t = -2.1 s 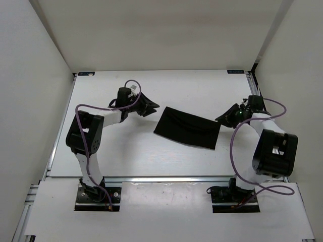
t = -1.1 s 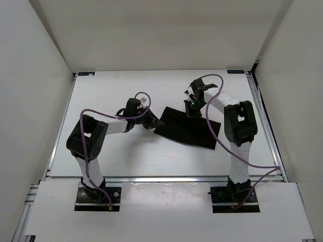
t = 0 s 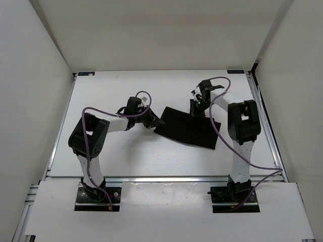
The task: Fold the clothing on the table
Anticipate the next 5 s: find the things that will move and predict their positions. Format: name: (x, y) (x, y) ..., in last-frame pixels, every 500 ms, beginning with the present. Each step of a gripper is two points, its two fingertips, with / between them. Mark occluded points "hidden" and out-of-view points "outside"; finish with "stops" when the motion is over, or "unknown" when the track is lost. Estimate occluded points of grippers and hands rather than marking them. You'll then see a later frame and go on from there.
black folded cloth: (188, 128) (188, 128) (188, 128) (192, 128) (194, 128) (193, 128) (179, 129) (169, 130) (170, 130) (169, 130) (171, 134)
robot's left gripper: (164, 123)/(164, 123) (160, 125)/(160, 125) (165, 115)/(165, 115) (159, 122)/(159, 122) (166, 110)/(166, 110) (177, 120)/(177, 120) (157, 127)/(157, 127) (149, 130)/(149, 130) stops
robot's right gripper: (188, 123)/(188, 123) (199, 113)/(199, 113) (202, 121)/(202, 121) (210, 130)/(210, 130) (210, 116)/(210, 117) (220, 121)/(220, 121) (217, 125)/(219, 127) (208, 135)/(212, 139) (199, 125)/(202, 128) (195, 137)/(195, 137) (199, 147)/(199, 147)

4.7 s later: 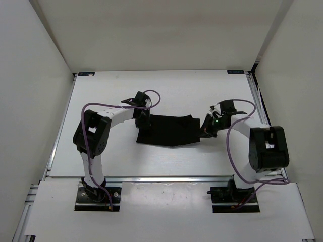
black folded cloth: (169, 131) (172, 136) (171, 137) (171, 137) (167, 136) (177, 134) (179, 134) (183, 134) (185, 133) (188, 129) (184, 127)
robot's left gripper: (149, 129)/(149, 129) (149, 130)/(149, 130) (149, 130)/(149, 130) (148, 130)/(148, 130) (148, 131)/(148, 131) (149, 131)/(149, 131) (150, 138)/(150, 138) (150, 145)/(150, 145) (159, 116)/(159, 116) (155, 129)/(155, 129) (162, 132)/(162, 132)
robot's right gripper: (195, 136)/(195, 136) (200, 153)/(200, 153) (204, 137)/(209, 140) (198, 142)/(203, 144) (190, 139)/(193, 141) (203, 138)/(203, 138) (205, 138)/(205, 138) (209, 139)/(209, 139) (211, 132)/(211, 132) (211, 125)/(211, 125) (193, 115)/(193, 115)

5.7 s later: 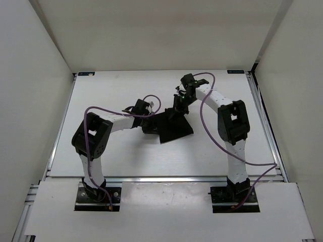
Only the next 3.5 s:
black folded cloth: (173, 125) (169, 125) (166, 124) (166, 124) (168, 126) (170, 128) stops
robot's left gripper: (159, 133)/(159, 133) (158, 133)/(158, 133) (154, 131)/(154, 131) (148, 113)/(148, 113) (157, 118)/(157, 118) (151, 129)/(151, 129) (145, 119)/(145, 119) (136, 141)/(138, 141)
robot's right gripper: (170, 120)/(170, 120) (164, 118)/(164, 118) (156, 118)/(160, 121) (168, 111)/(168, 111) (161, 137)/(161, 137) (166, 141)/(166, 141) (192, 116)/(199, 120) (208, 130)/(216, 137)

